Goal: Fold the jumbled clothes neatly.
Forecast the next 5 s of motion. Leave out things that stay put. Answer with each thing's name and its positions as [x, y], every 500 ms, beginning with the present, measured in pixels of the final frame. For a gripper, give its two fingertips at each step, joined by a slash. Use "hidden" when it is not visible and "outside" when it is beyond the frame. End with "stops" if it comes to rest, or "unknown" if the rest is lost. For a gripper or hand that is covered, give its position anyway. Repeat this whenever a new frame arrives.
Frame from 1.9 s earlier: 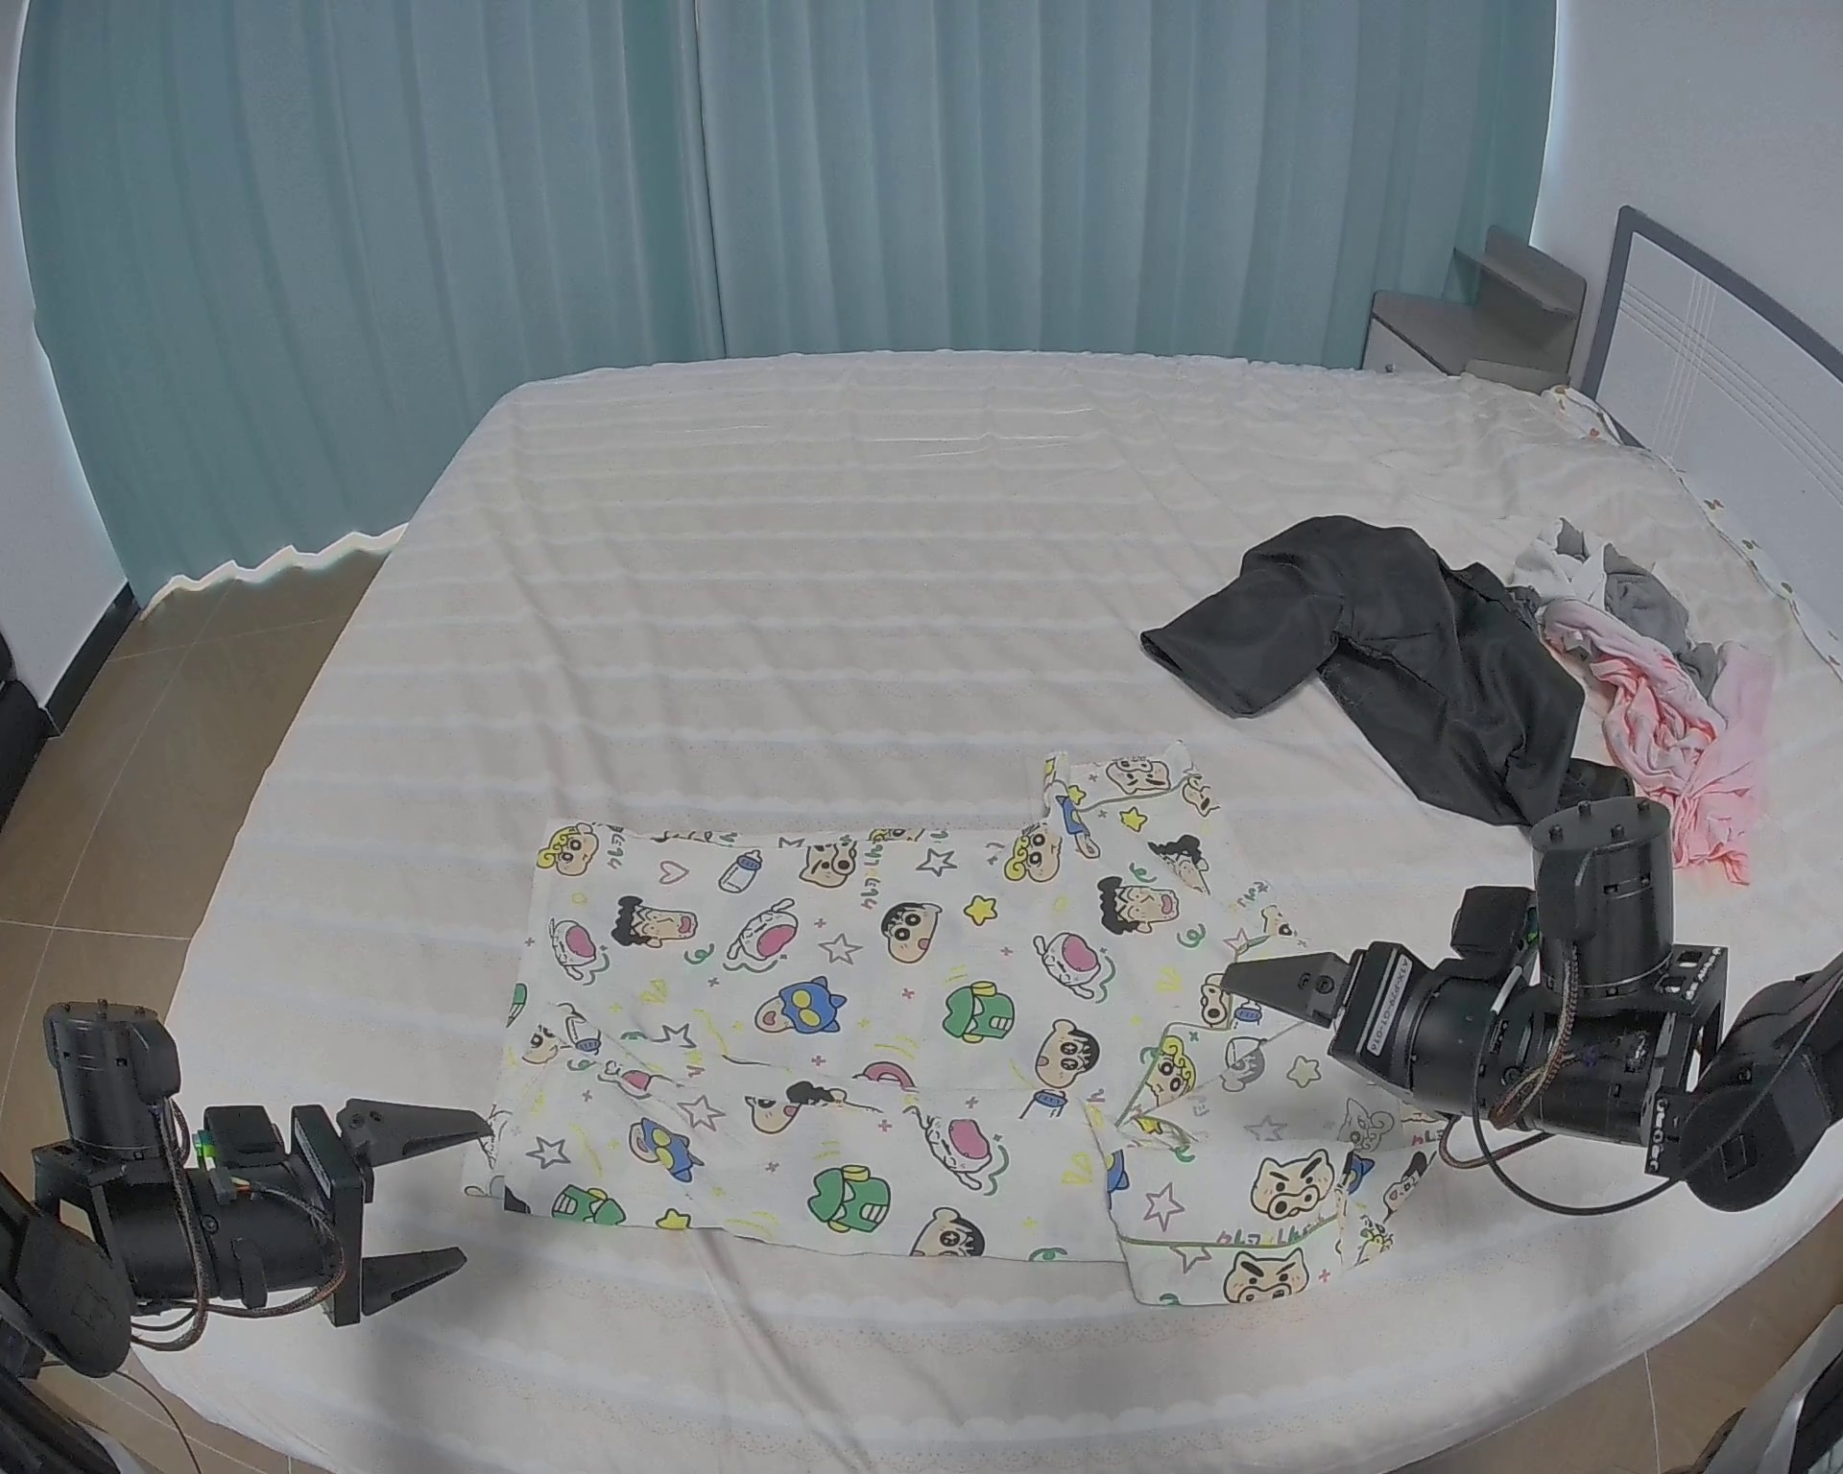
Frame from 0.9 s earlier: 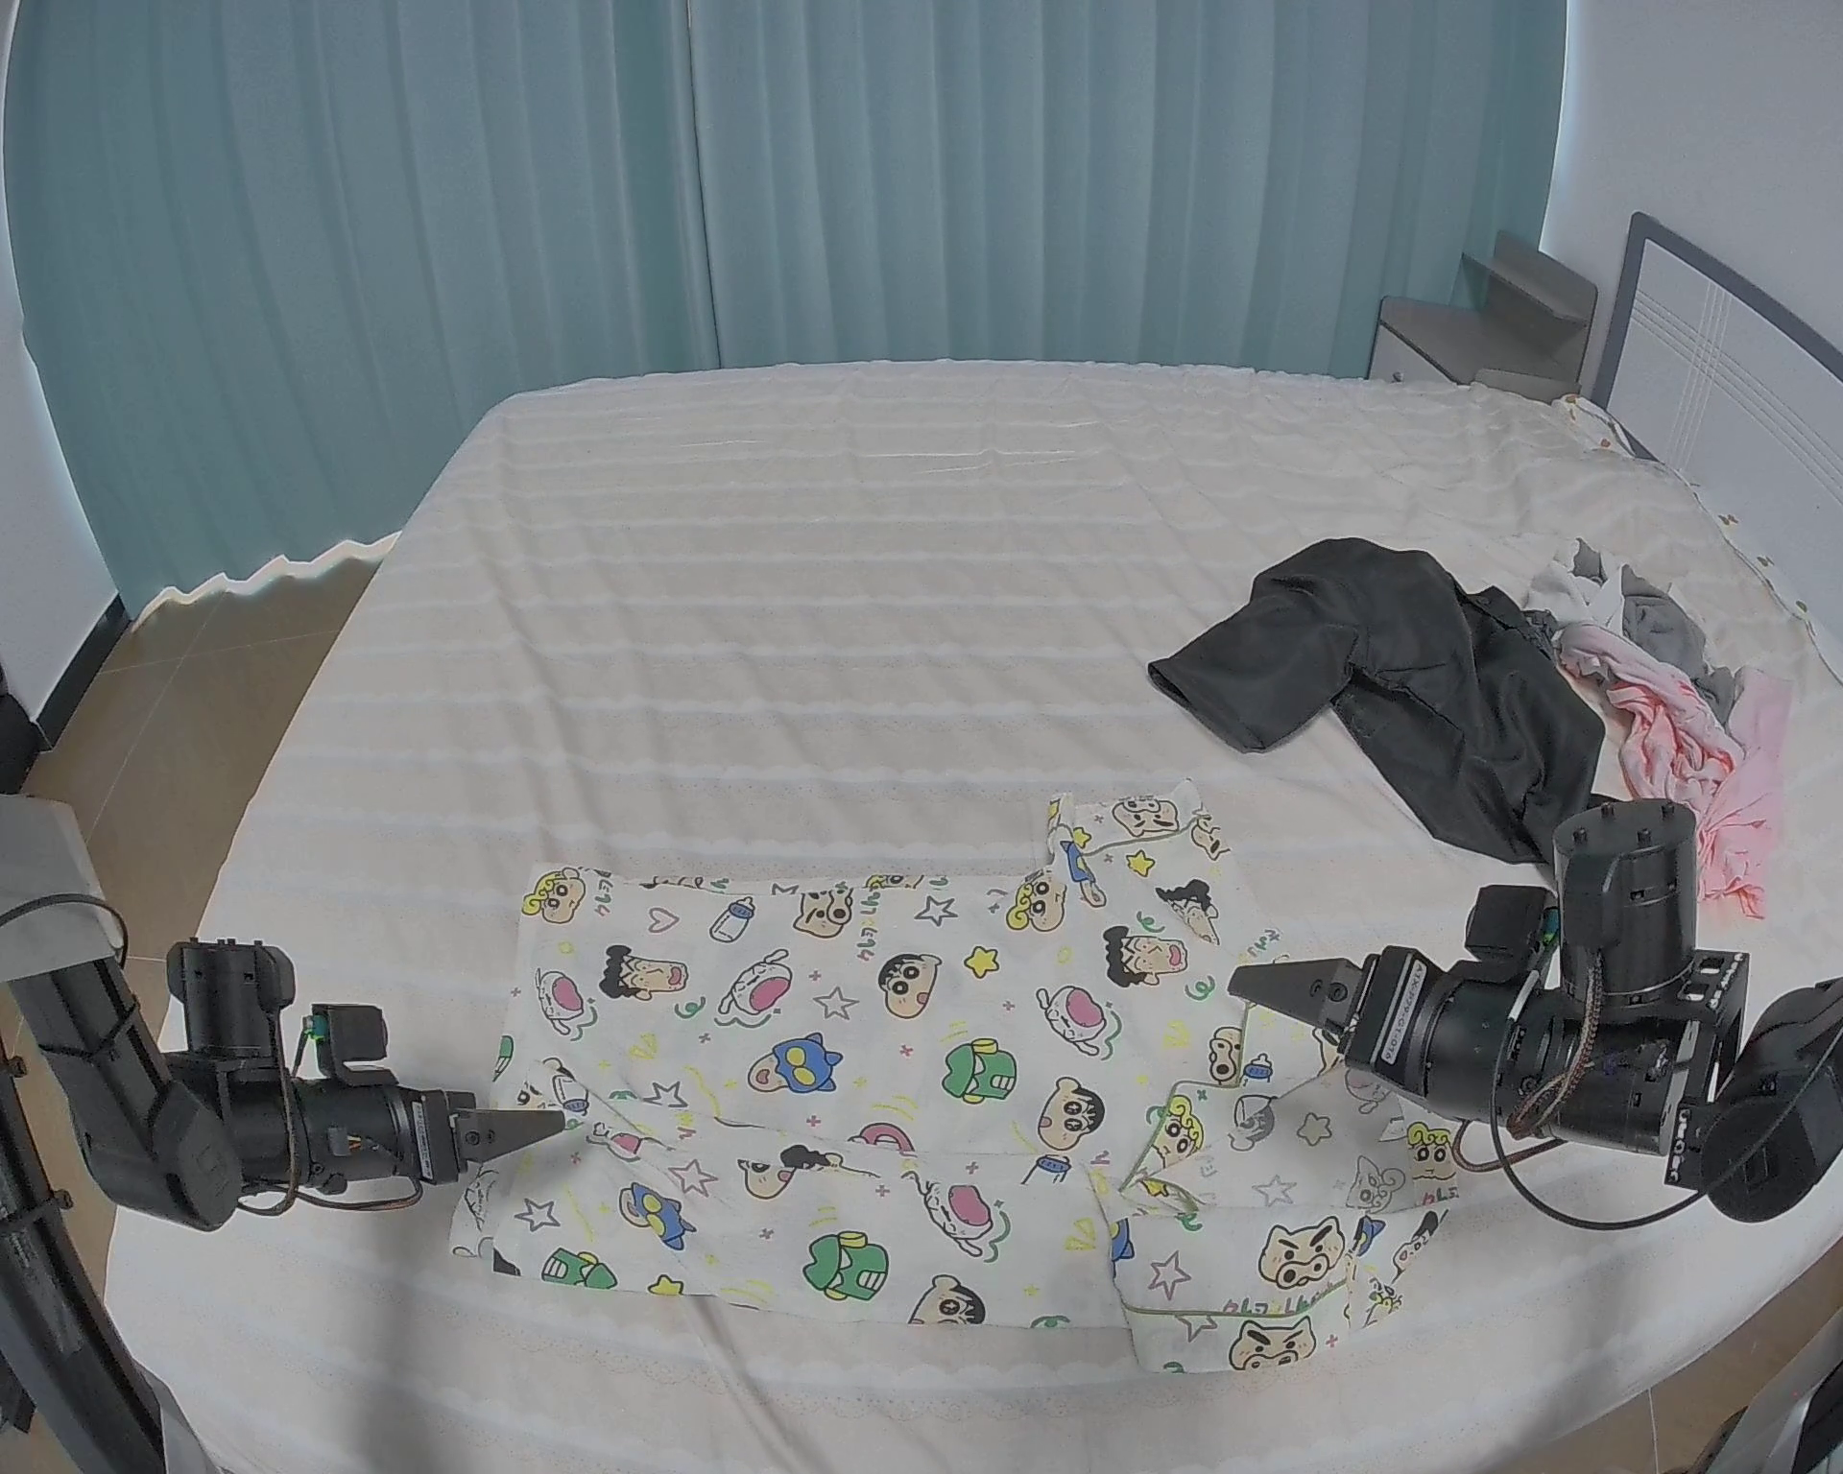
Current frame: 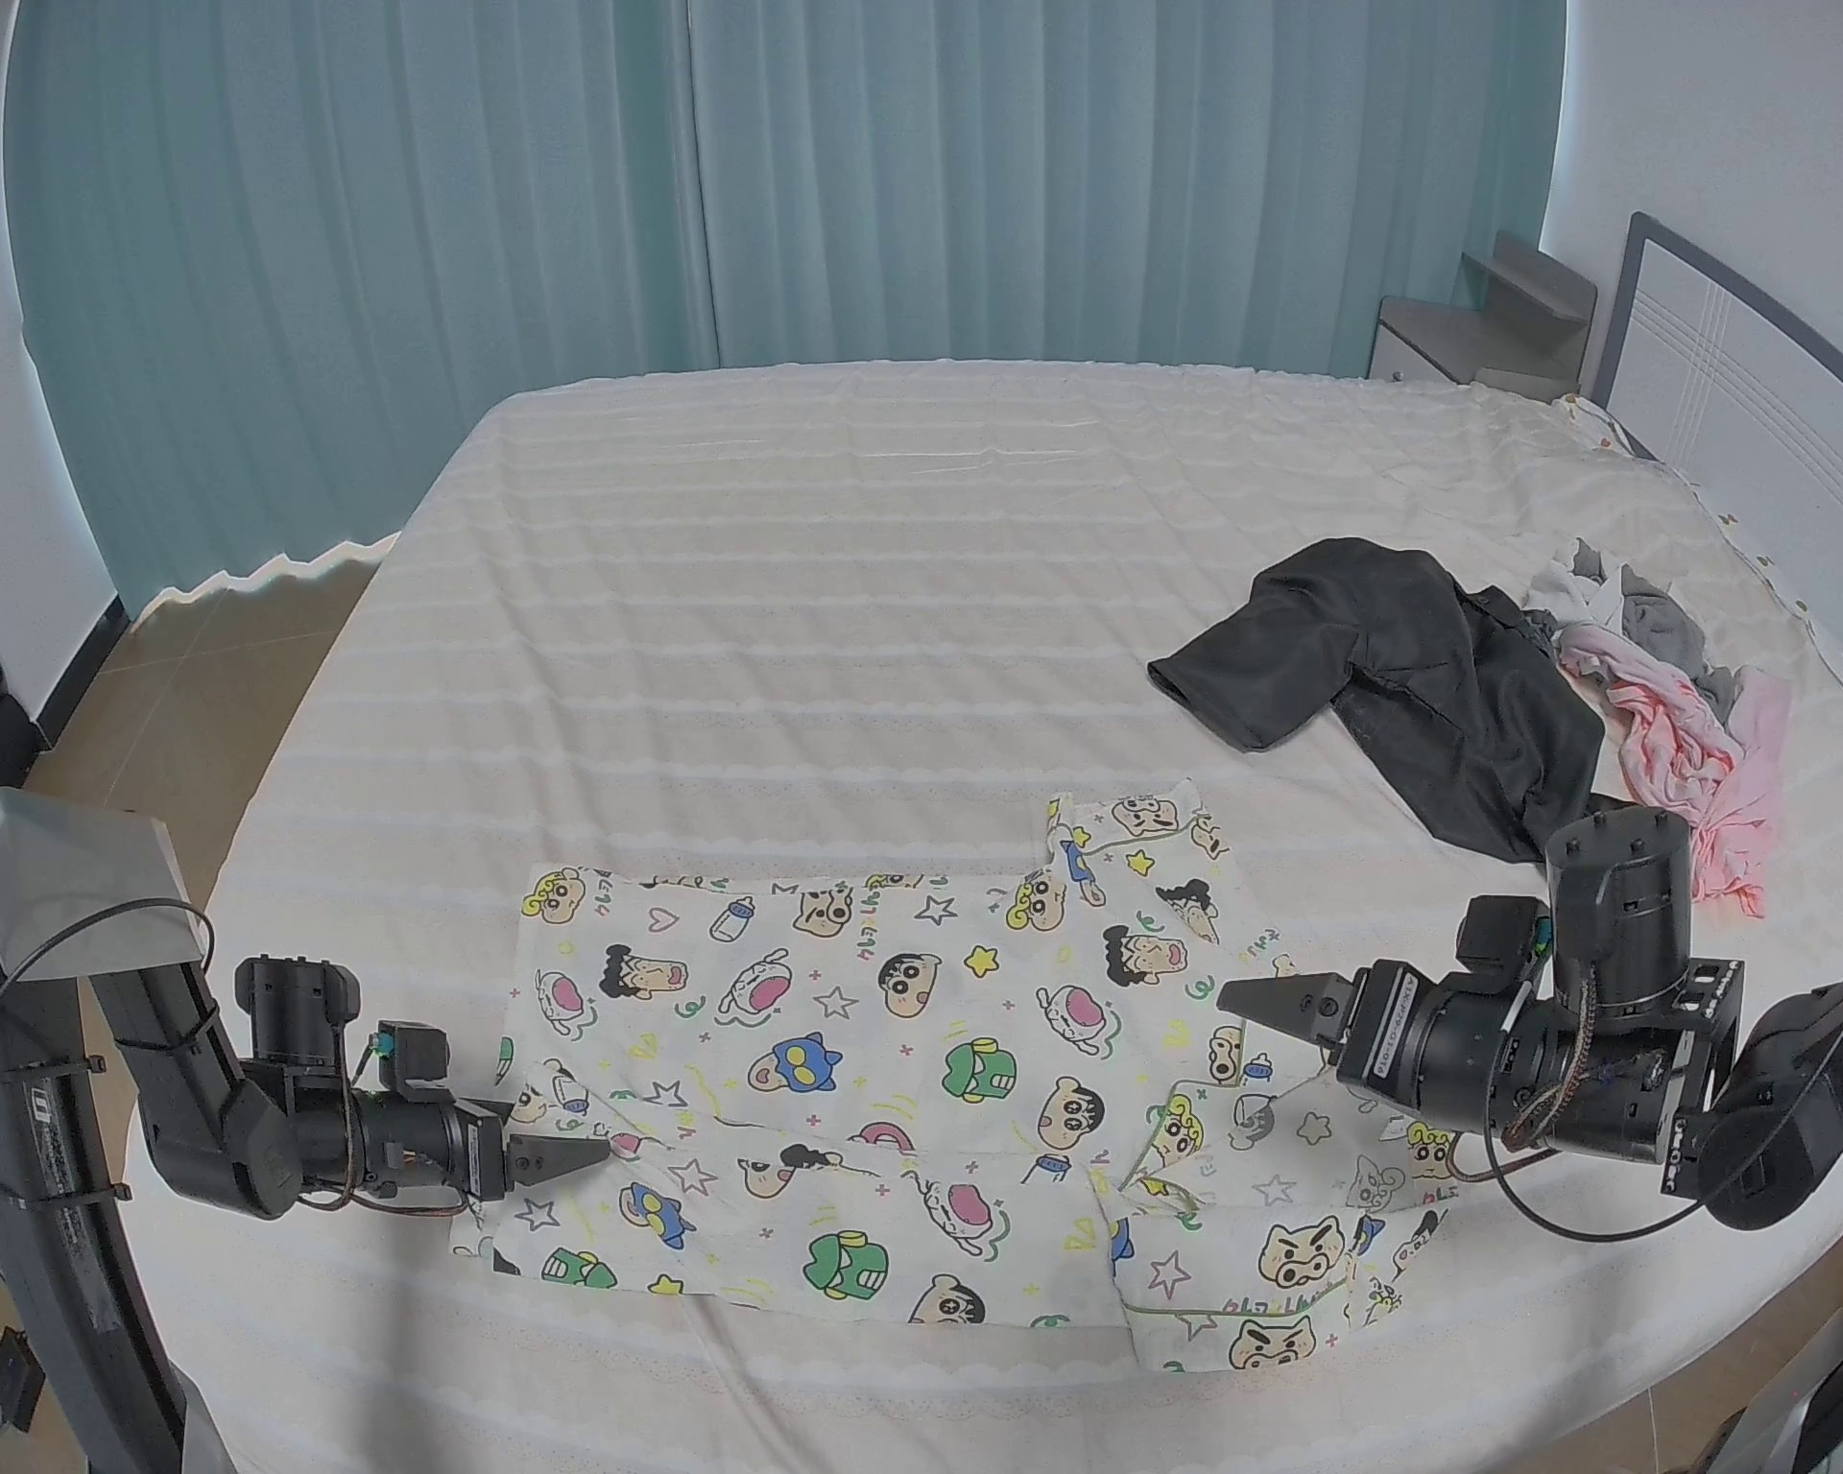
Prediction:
robot's left gripper: [515, 1107]/[596, 1139] [540, 1143]/[561, 1151] [526, 1165]/[529, 1167] [502, 1178]/[505, 1179] [476, 1193]/[479, 1194] [467, 1185]/[470, 1186] [472, 1188]/[476, 1189] [474, 1188]/[478, 1189] [475, 1191]/[479, 1191] [474, 1234]/[477, 1234] [434, 1194]/[437, 1193]
robot's right gripper: [1226, 979]/[1331, 1038] [1224, 987]/[1329, 1045] [1222, 990]/[1328, 1047] [1221, 992]/[1328, 1049] [1212, 1020]/[1322, 1069] [1179, 1171]/[1299, 1167] [1167, 1254]/[1313, 1213] [1123, 1271]/[1281, 1234] [1134, 1266]/[1285, 1242] [1128, 1227]/[1273, 1214] [1128, 1235]/[1274, 1225]

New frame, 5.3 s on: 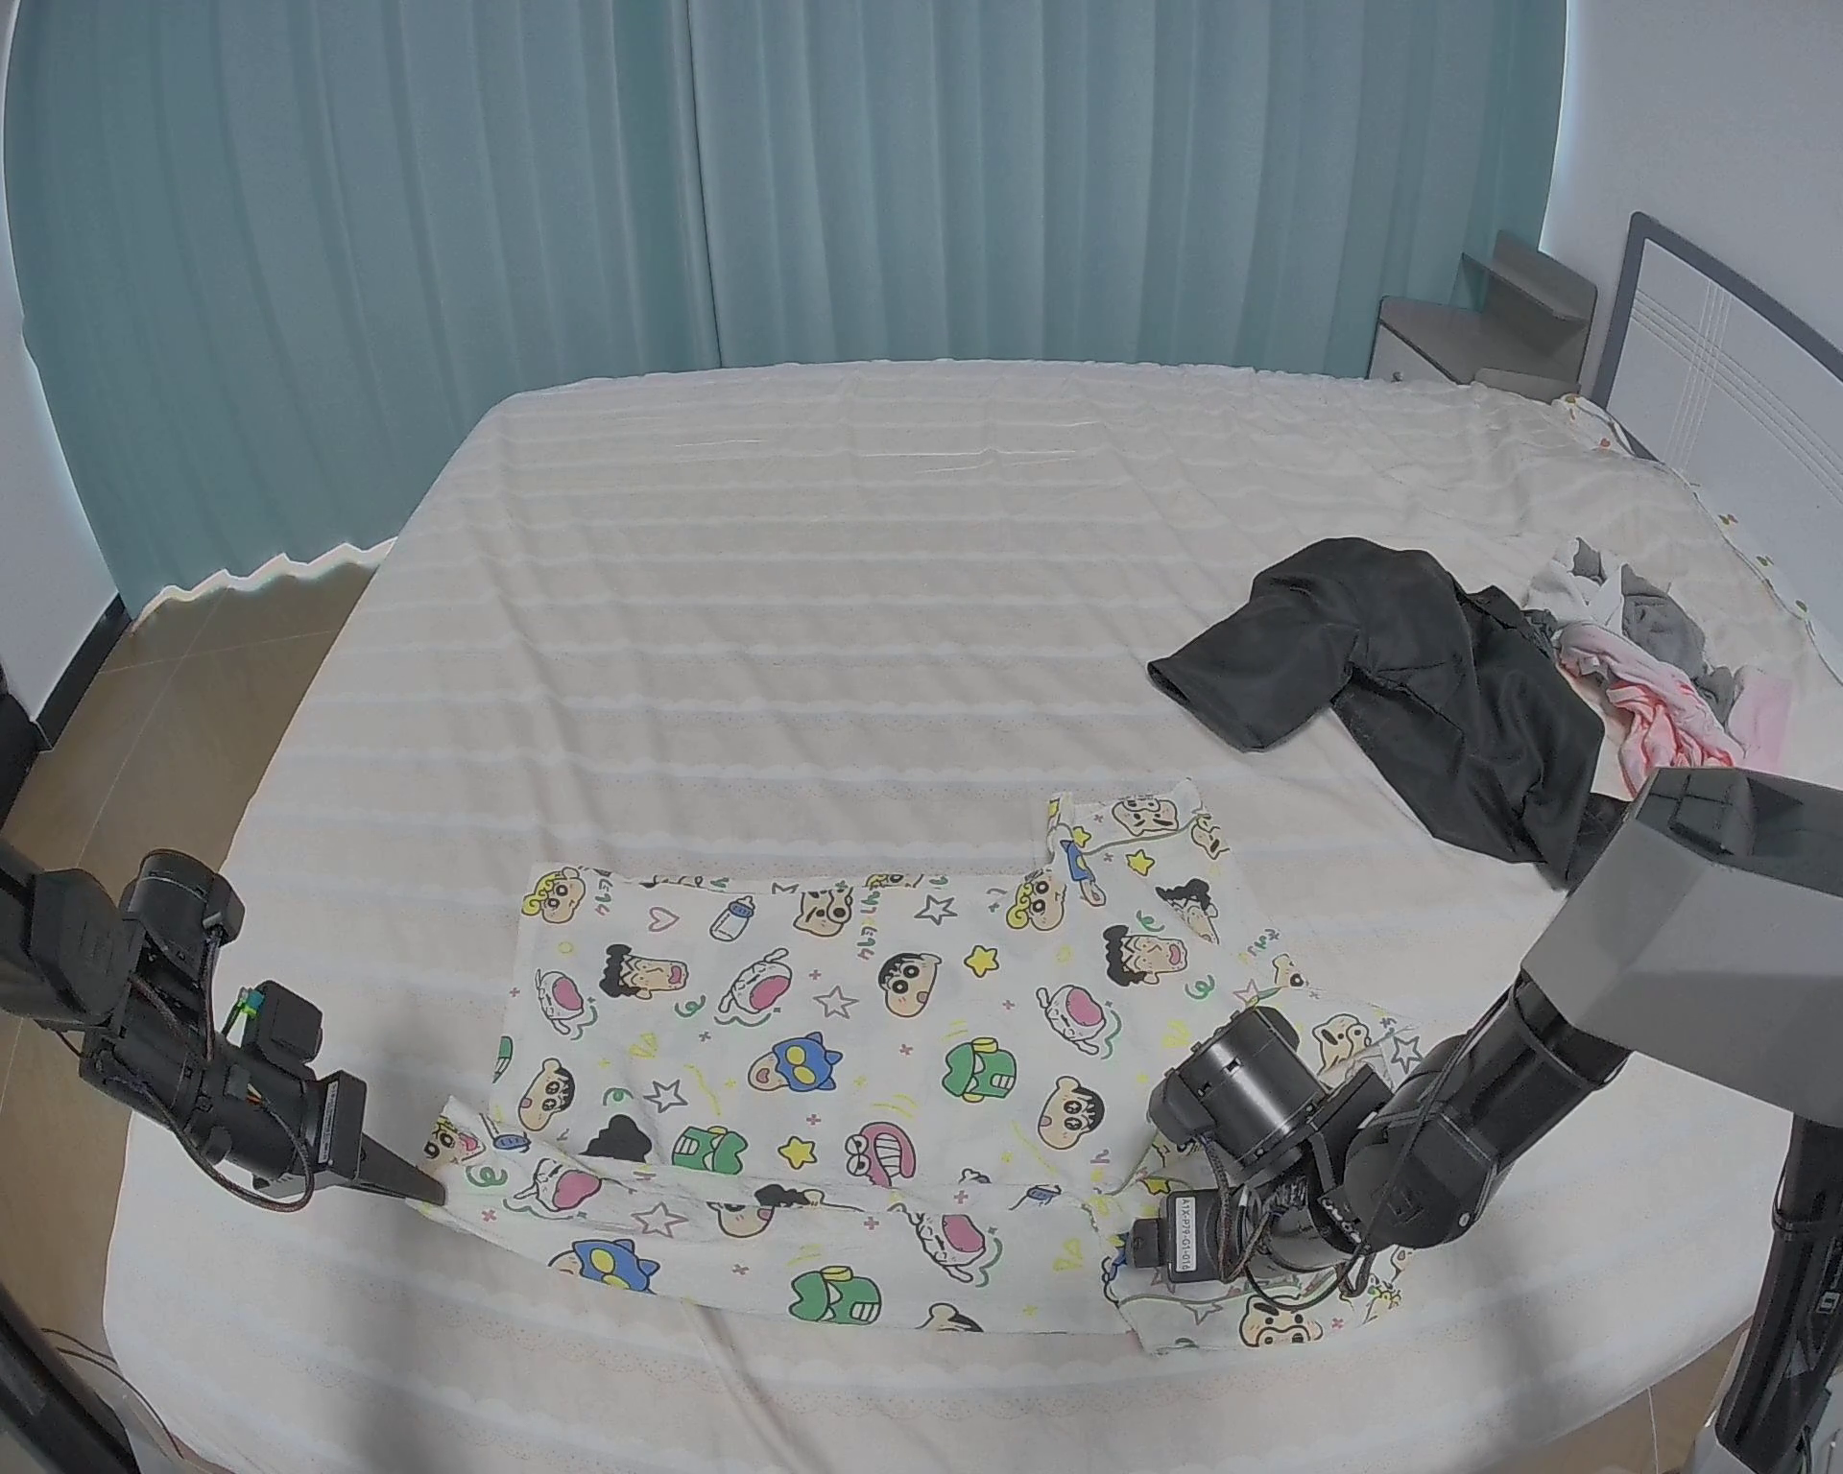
robot's left gripper: [429, 1191]/[433, 1191] [446, 1204]/[450, 1203] [466, 1211]/[470, 1210] [464, 1220]/[469, 1219] [414, 1210]/[506, 1187] [373, 1125]/[459, 1079] [383, 1007]/[471, 966] [444, 894]/[540, 851] [489, 907]/[581, 877] [557, 926]/[571, 922] [551, 909]/[555, 907]
robot's right gripper: [1131, 1236]/[1276, 1225] [1134, 1236]/[1280, 1225] [1128, 1241]/[1275, 1228] [1129, 1239]/[1277, 1226] [1129, 1231]/[1279, 1218] [1163, 1119]/[1313, 1125] [1211, 1046]/[1349, 1070] [1209, 1040]/[1344, 1067] [1209, 1047]/[1343, 1073] [1215, 935]/[1336, 965] [1164, 876]/[1265, 907]

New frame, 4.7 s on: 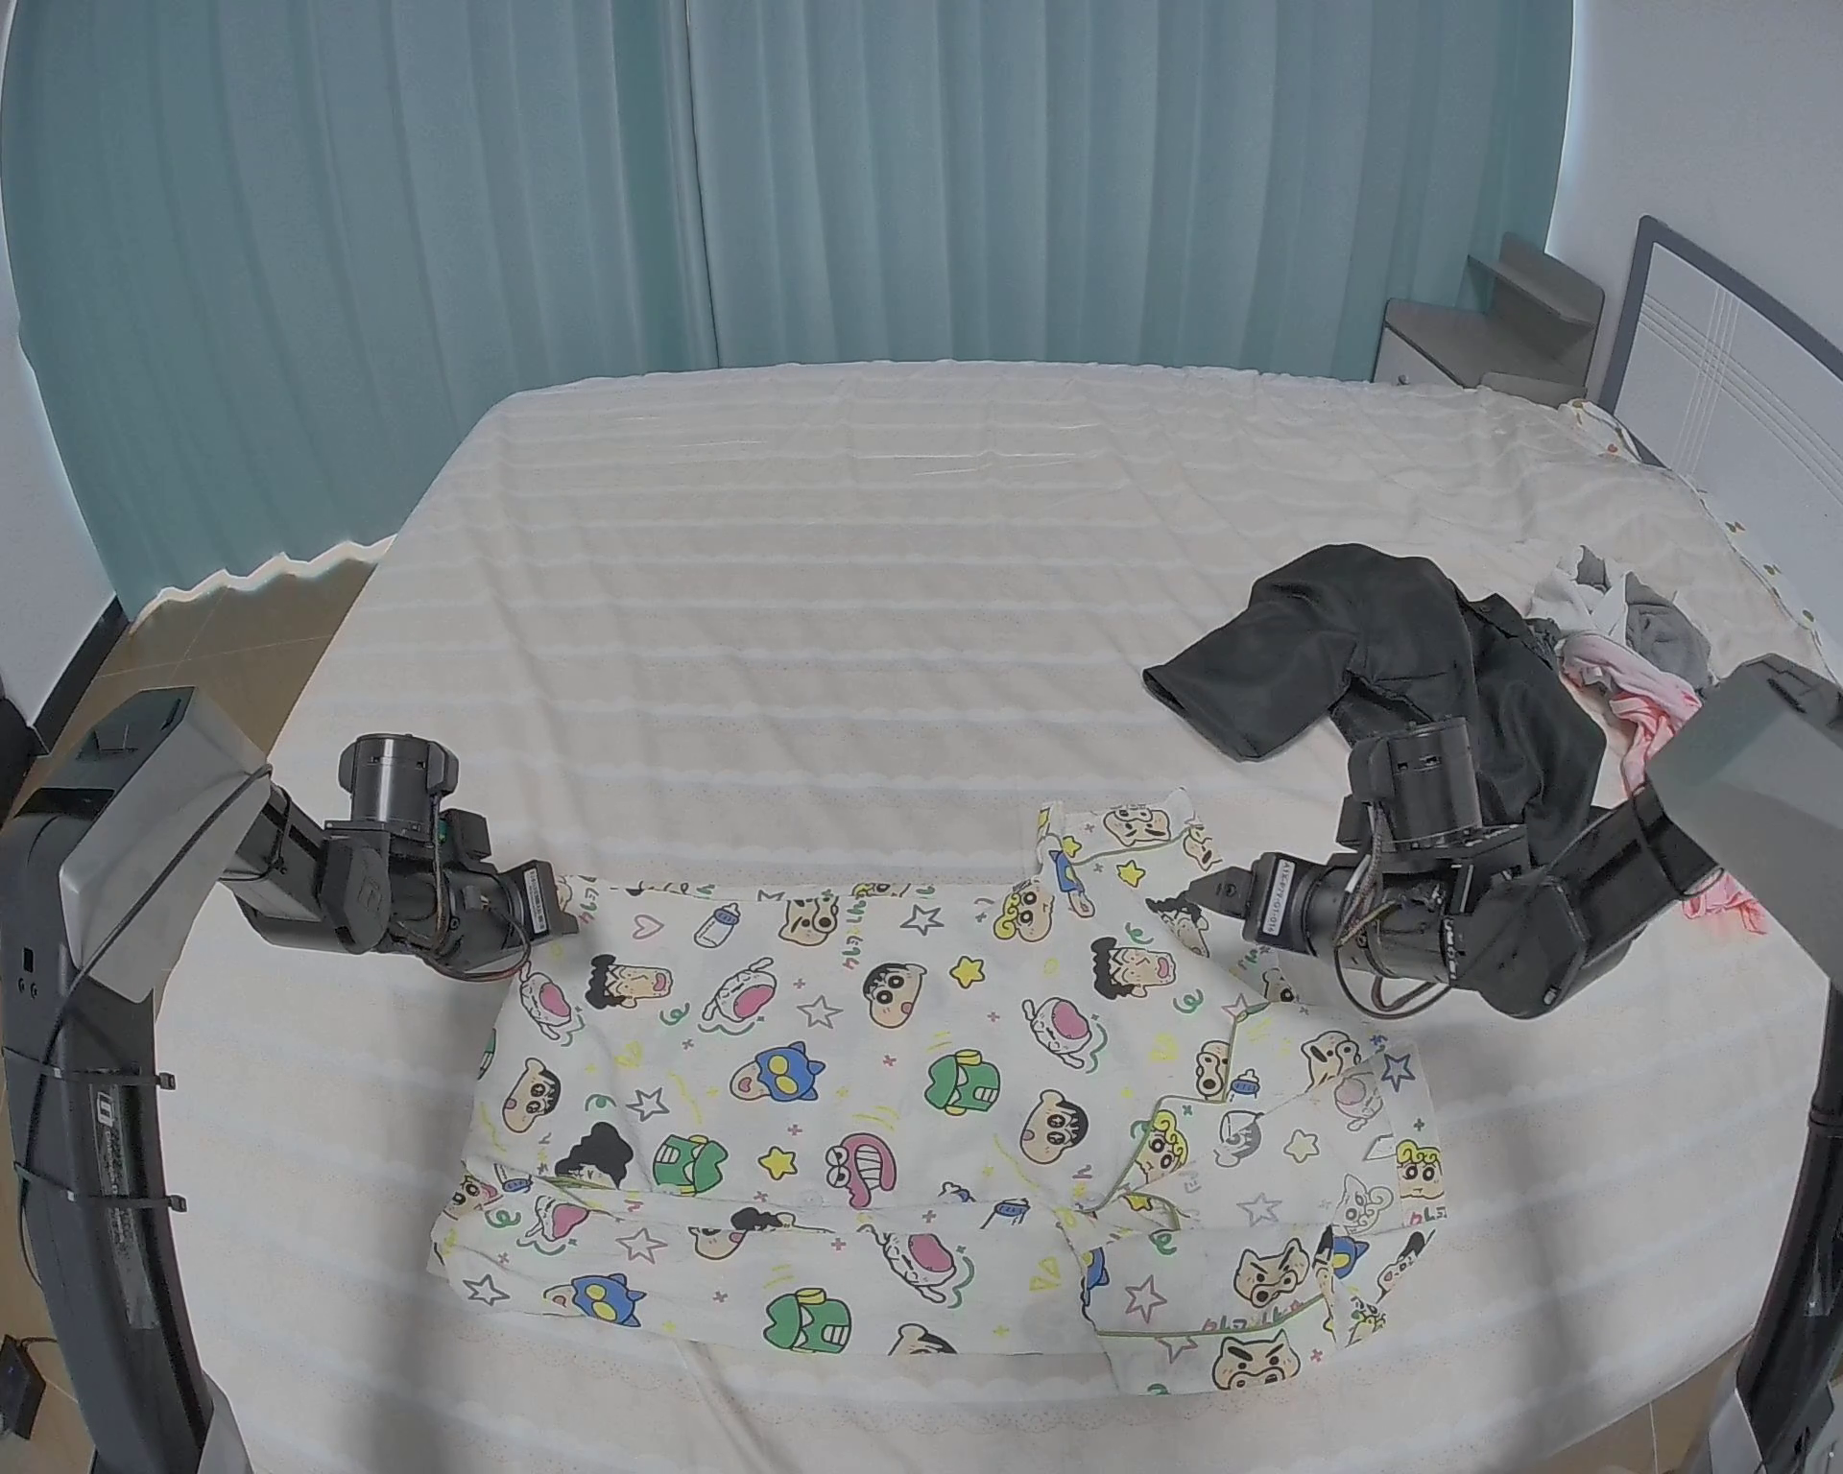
robot's left gripper: [560, 919]/[565, 918] [548, 909]/[552, 907] [555, 919]/[559, 917] [553, 916]/[557, 914] [540, 909]/[545, 907] [520, 890]/[524, 888] [520, 872]/[525, 870] [525, 877]/[529, 875] [526, 879]/[530, 876] [520, 890]/[524, 888] [508, 876]/[513, 874]
robot's right gripper: [1193, 881]/[1308, 913] [1175, 858]/[1272, 889] [1153, 859]/[1246, 888] [1136, 870]/[1219, 892] [1208, 868]/[1213, 869] [1239, 843]/[1243, 845] [1224, 869]/[1238, 874] [1196, 838]/[1279, 872] [1131, 867]/[1178, 883] [1183, 863]/[1186, 865] [1216, 861]/[1219, 863]

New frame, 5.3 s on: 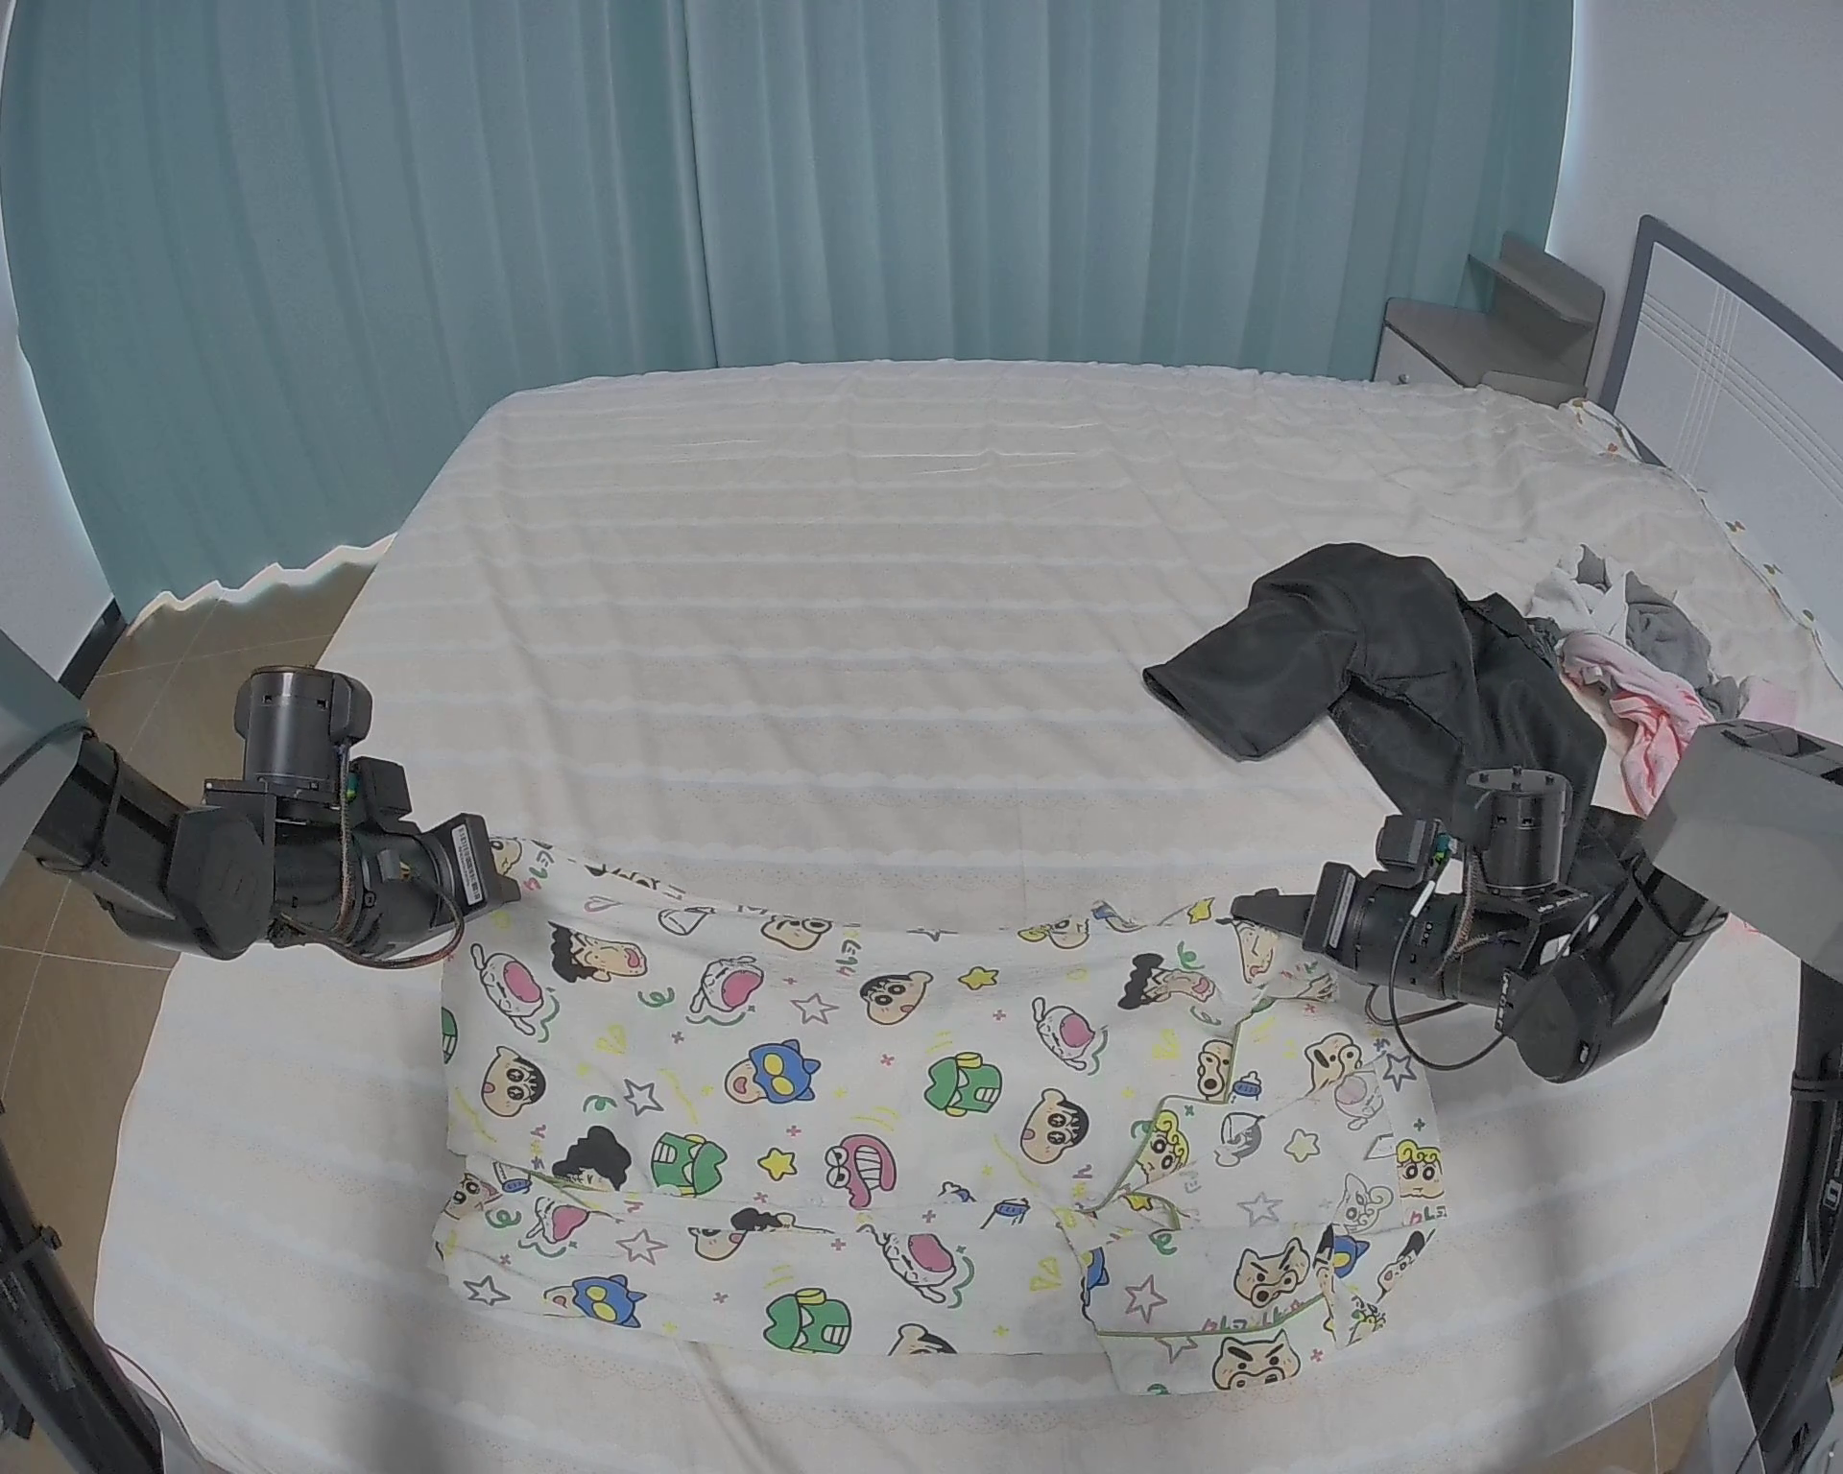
white cartoon-print shirt: [924, 1128] [927, 1157] [930, 1195] [936, 1204] [942, 1214] stops
robot's left gripper: [500, 888]/[505, 886] [485, 940]/[489, 938] [474, 1031]/[479, 1030] [481, 1116]/[485, 1114] [465, 1189]/[548, 1159] [408, 1207]/[492, 1145] [437, 1179]/[466, 1061] [418, 1168]/[424, 1051] [417, 1187]/[420, 1072] stops
robot's right gripper: [1235, 891]/[1238, 892] [1262, 967]/[1265, 968] [1278, 1070]/[1280, 1070] [1279, 1153]/[1282, 1152] [1257, 1191]/[1314, 1182] [1323, 1143]/[1387, 1142] [1298, 1019]/[1382, 1033] [1160, 1032]/[1275, 1045] [1171, 1053]/[1288, 1069] [1189, 1044]/[1302, 1054] [1247, 1071]/[1252, 1072]

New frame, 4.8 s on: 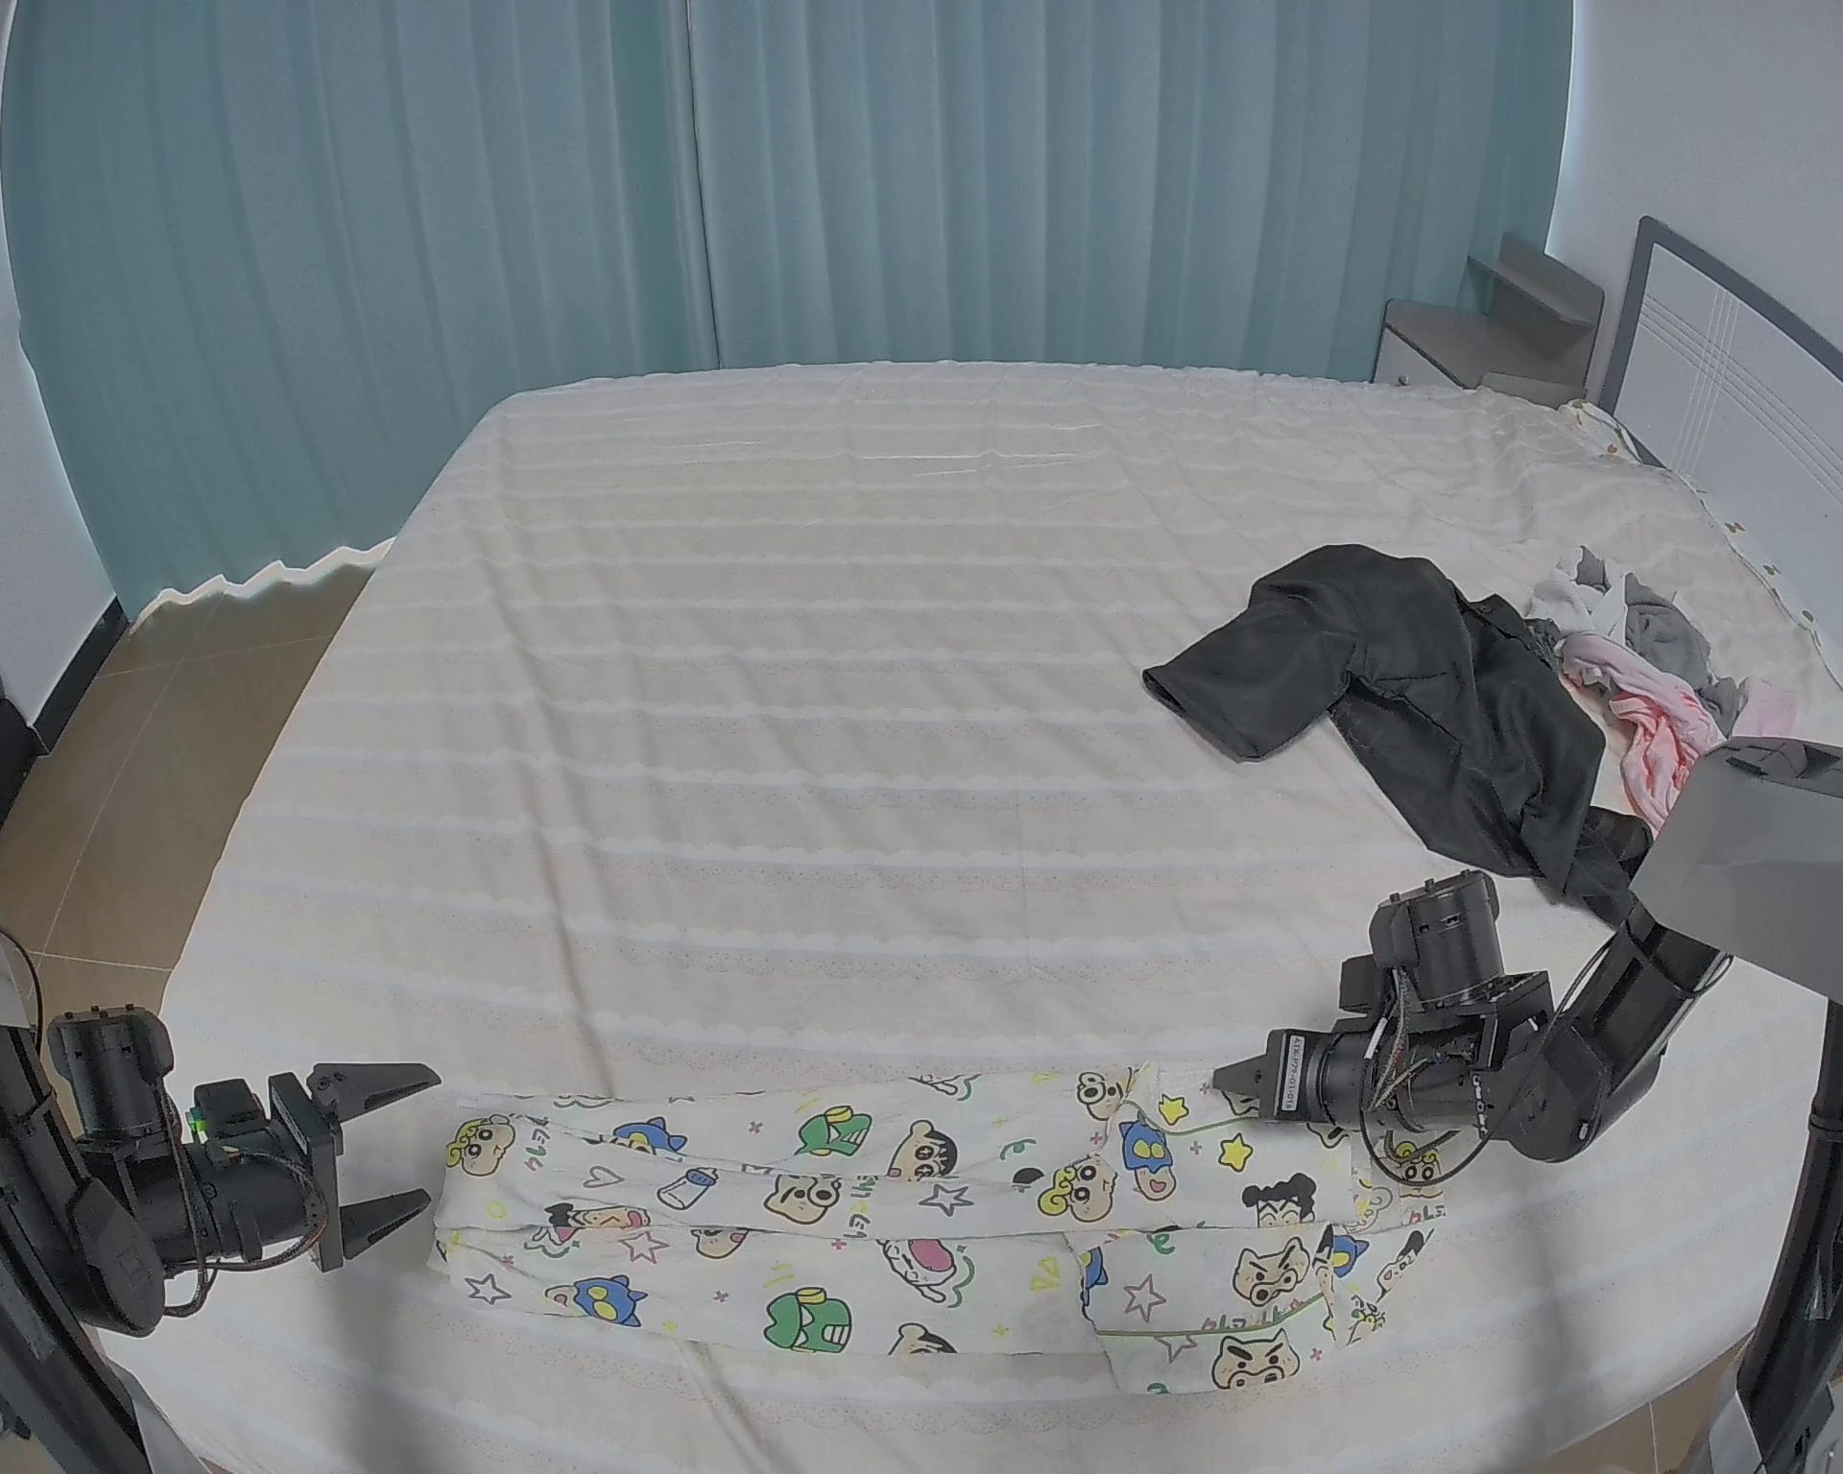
robot's left gripper: [419, 1190]/[423, 1076] [419, 1190]/[423, 1075] [419, 1190]/[423, 1075] [418, 1190]/[424, 1076] [405, 1149]/[436, 1044] [461, 1119]/[504, 1024] [496, 1090]/[499, 1085] [475, 1037]/[478, 1033] [469, 970]/[471, 967] [471, 919]/[473, 916] [468, 973]/[472, 971]
robot's right gripper: [1215, 1063]/[1275, 1068] [1256, 1073]/[1261, 1073] [1262, 1023]/[1267, 1023] [1215, 1034]/[1308, 1039] [1265, 1024]/[1374, 1059] [1284, 1025]/[1388, 1057] stops

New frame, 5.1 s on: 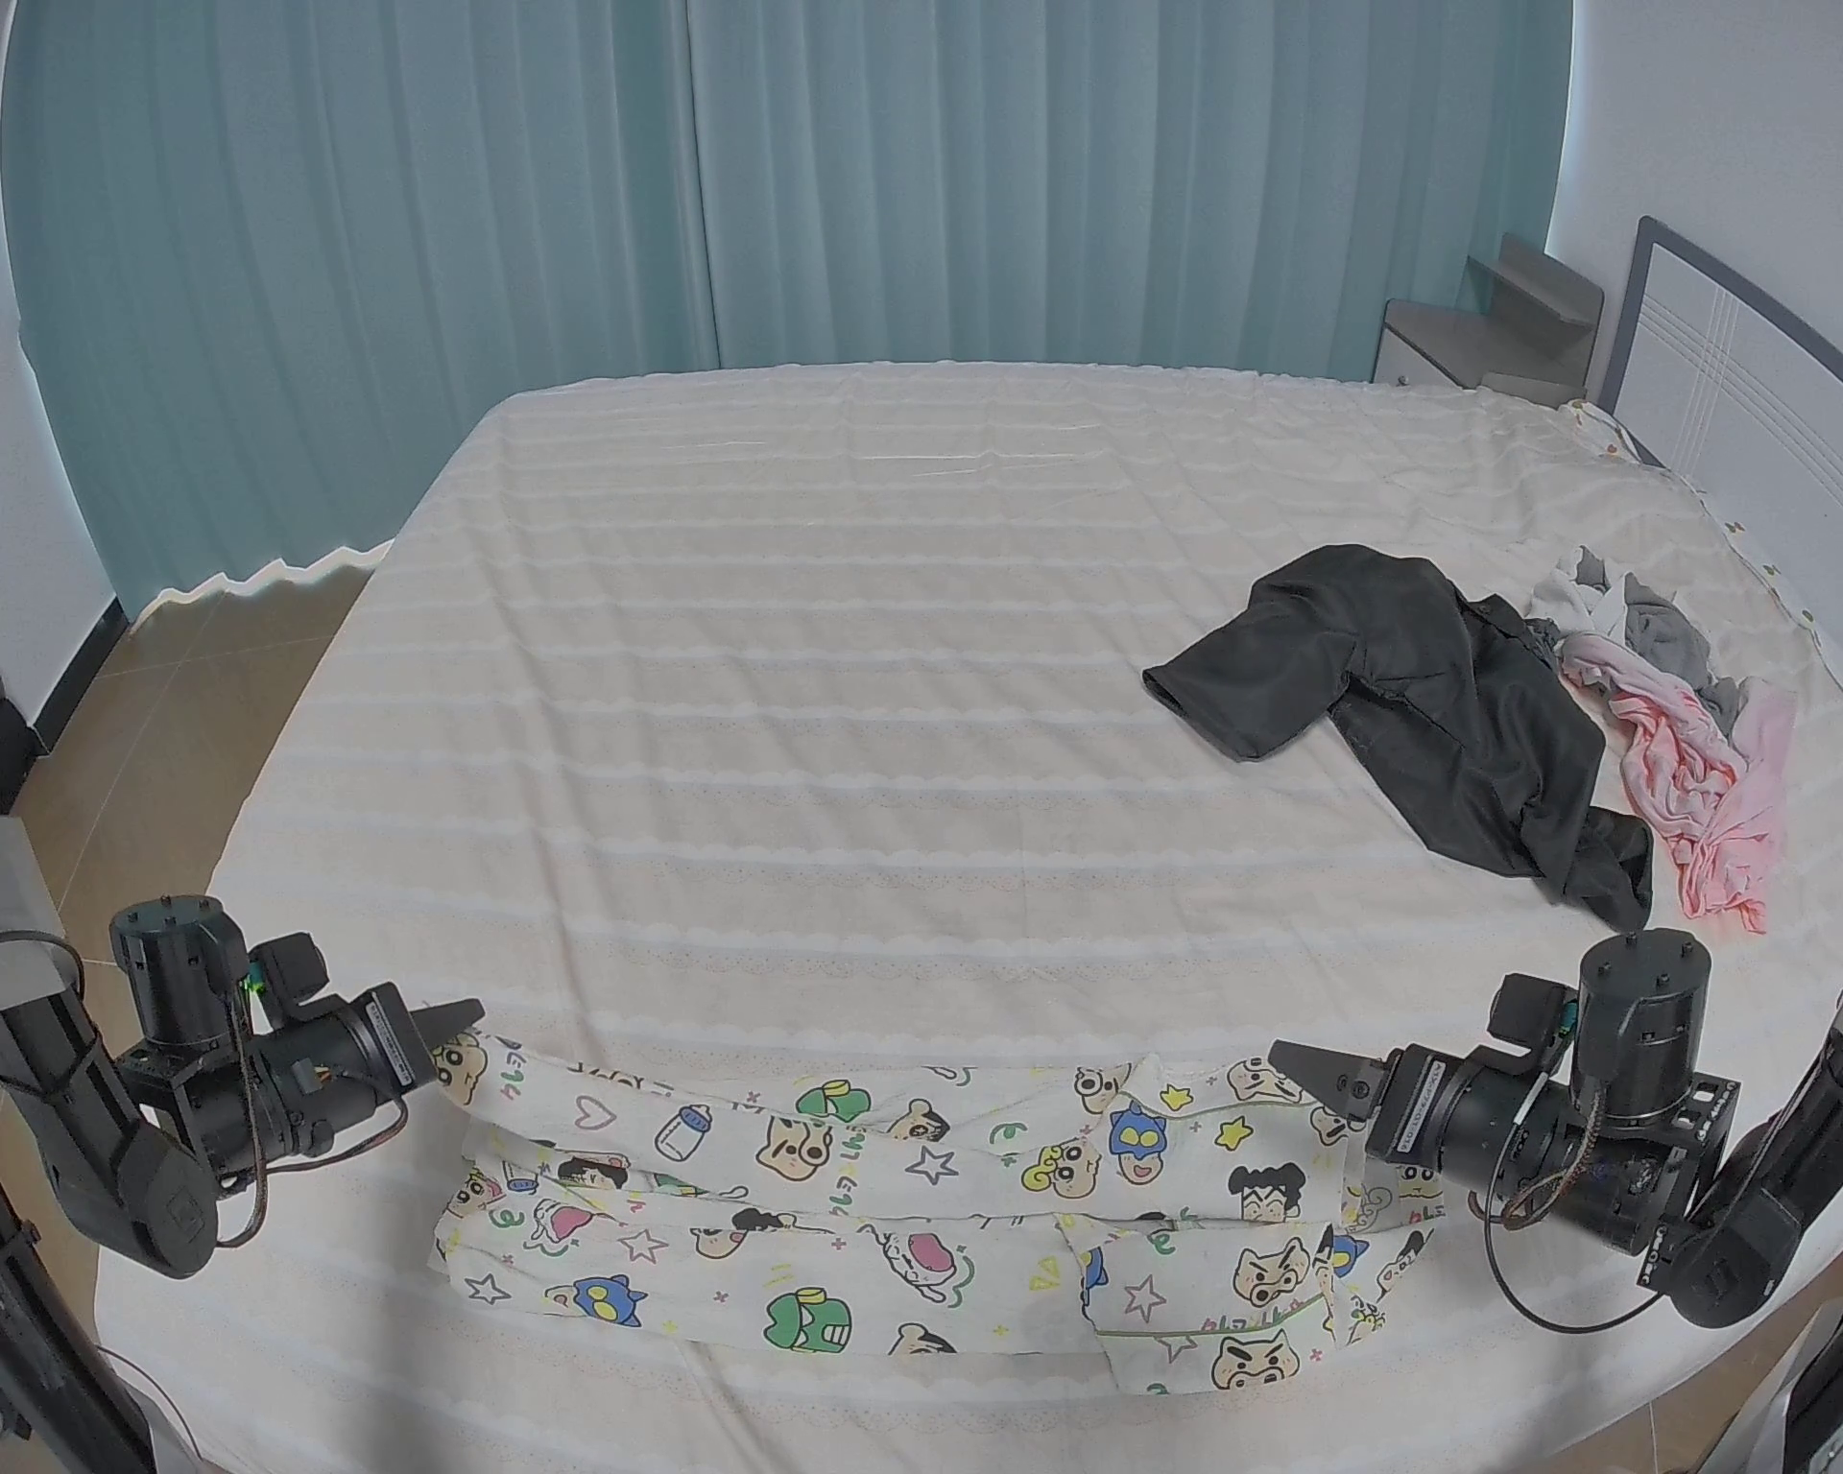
white cartoon-print shirt: [933, 1201] [937, 1204] [941, 1208] [945, 1212] [945, 1212] [945, 1212] [947, 1212] [913, 1221] [818, 1209] [696, 1187] [599, 1169]
robot's left gripper: [464, 1003]/[467, 1001] [463, 1123]/[467, 1121] [463, 1173]/[466, 1173] [439, 1185]/[477, 1176] [397, 1156]/[485, 1134] [466, 1175]/[564, 1165] [512, 1191]/[518, 1190] [441, 1171]/[446, 1169] [334, 1099]/[339, 1096] [162, 1006]/[165, 1002] [193, 1001]/[197, 997]

